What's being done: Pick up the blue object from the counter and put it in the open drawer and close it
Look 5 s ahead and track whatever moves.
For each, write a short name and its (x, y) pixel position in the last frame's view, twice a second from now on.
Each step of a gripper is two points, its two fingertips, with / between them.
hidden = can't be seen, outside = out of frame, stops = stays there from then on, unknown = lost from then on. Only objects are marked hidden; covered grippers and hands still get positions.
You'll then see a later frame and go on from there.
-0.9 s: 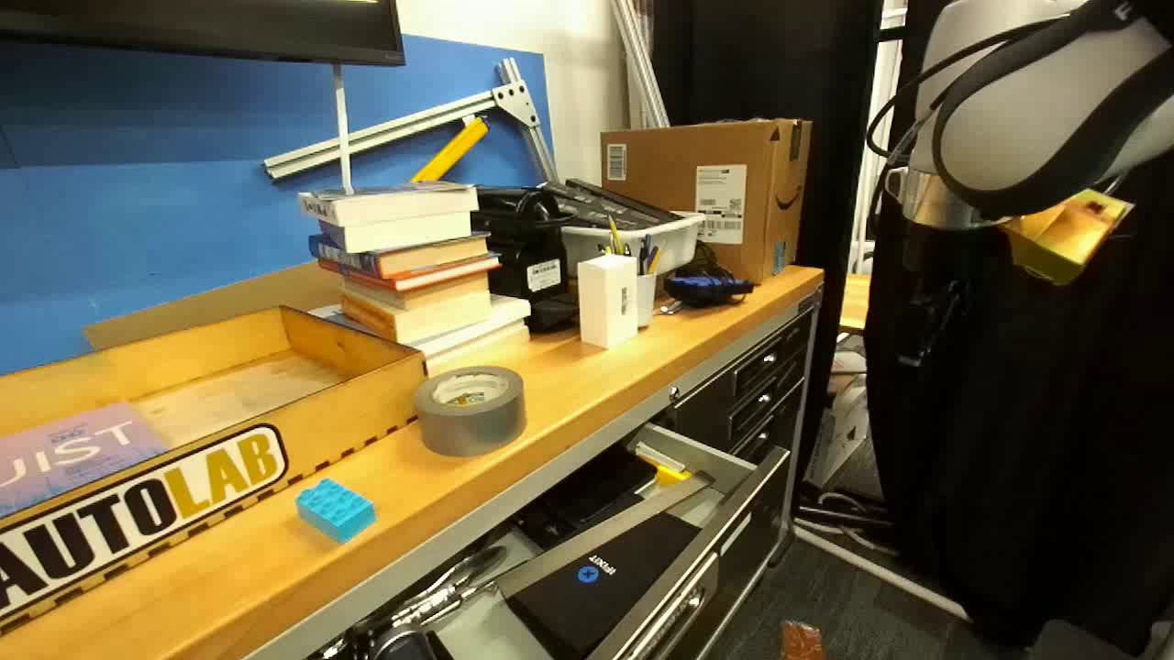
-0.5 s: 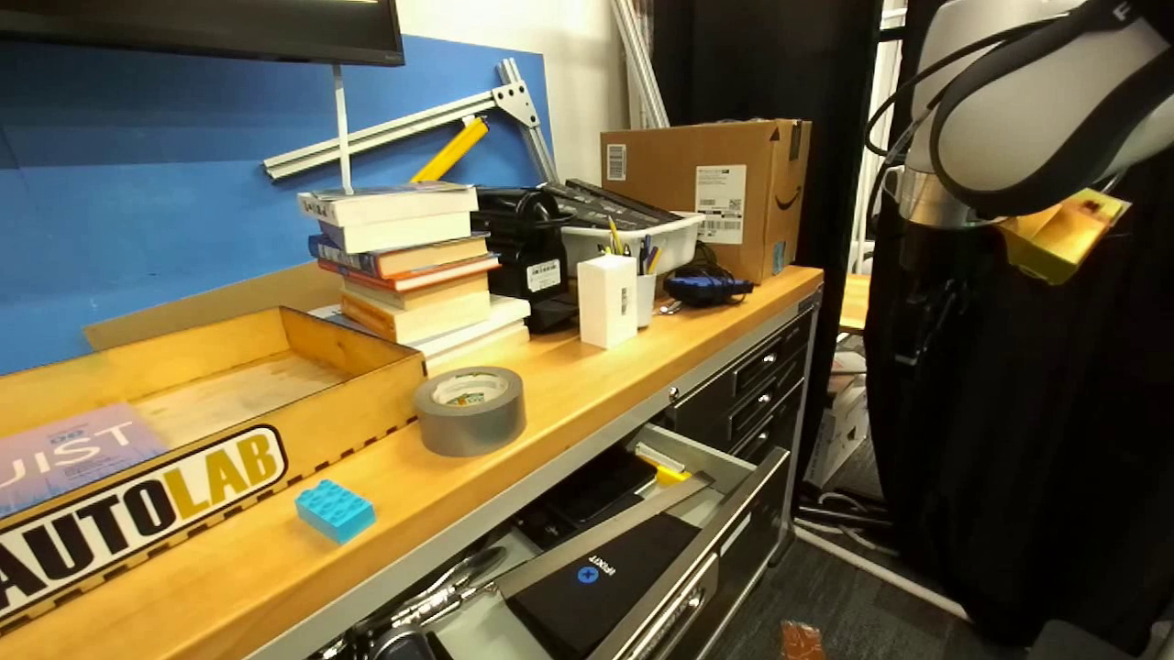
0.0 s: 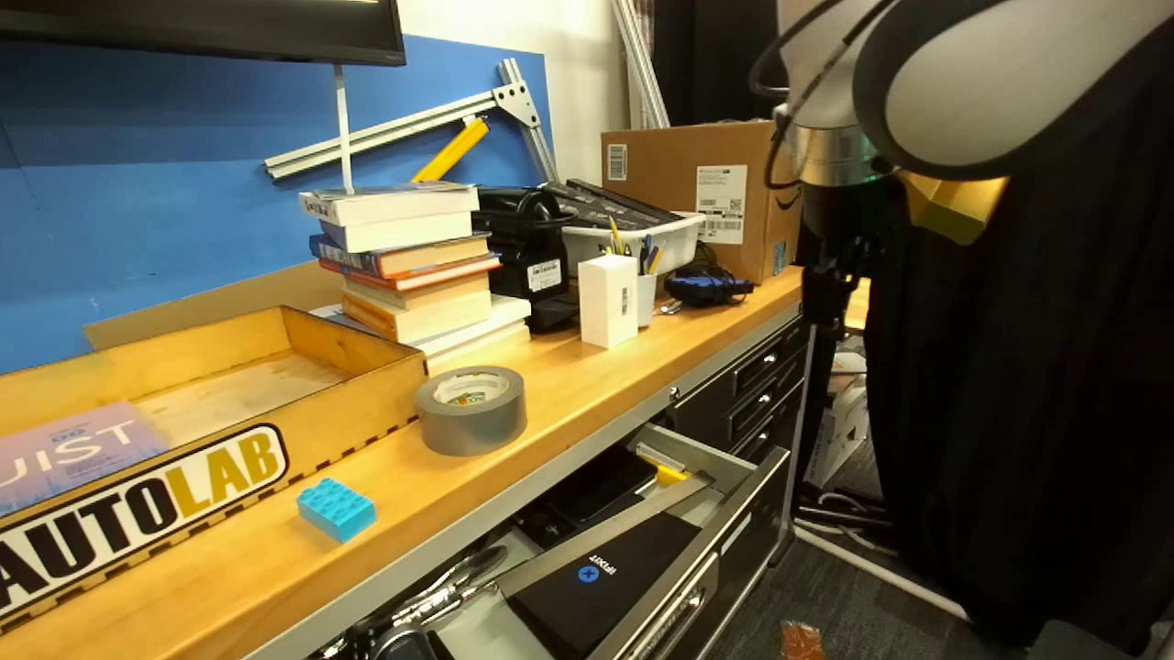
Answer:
blue toy brick: (336, 510) (336, 510) (336, 510) (336, 510) (336, 510) (341, 505) (376, 487) (499, 455) (632, 459) (704, 489) (721, 497)
gripper: (867, 277)/(834, 334) (684, 310)/(655, 381) (552, 360)/(505, 427) (442, 427)/(380, 509) (376, 461)/(300, 554) (370, 463)/(316, 526) (376, 482)/(349, 515) (505, 424)/(486, 452) (646, 444)/(636, 470) (690, 444)/(681, 494) (770, 439)/(764, 497)

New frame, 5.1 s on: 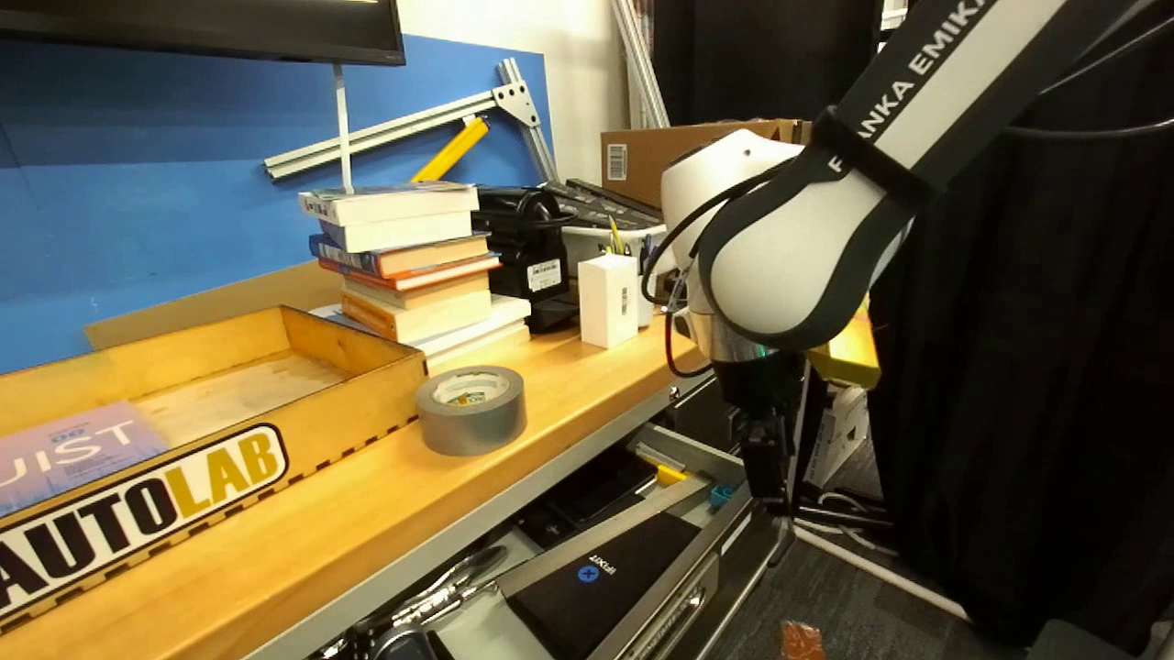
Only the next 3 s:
black-fronted metal tool drawer: (598, 563) (598, 563) (575, 563) (550, 564) (526, 563) (508, 554) (508, 554)
gripper: (786, 456)/(782, 512) (797, 511)/(800, 562) (763, 496)/(750, 548) (729, 472)/(701, 529) (698, 450)/(655, 501) (676, 422)/(629, 469) (682, 379)/(625, 418)

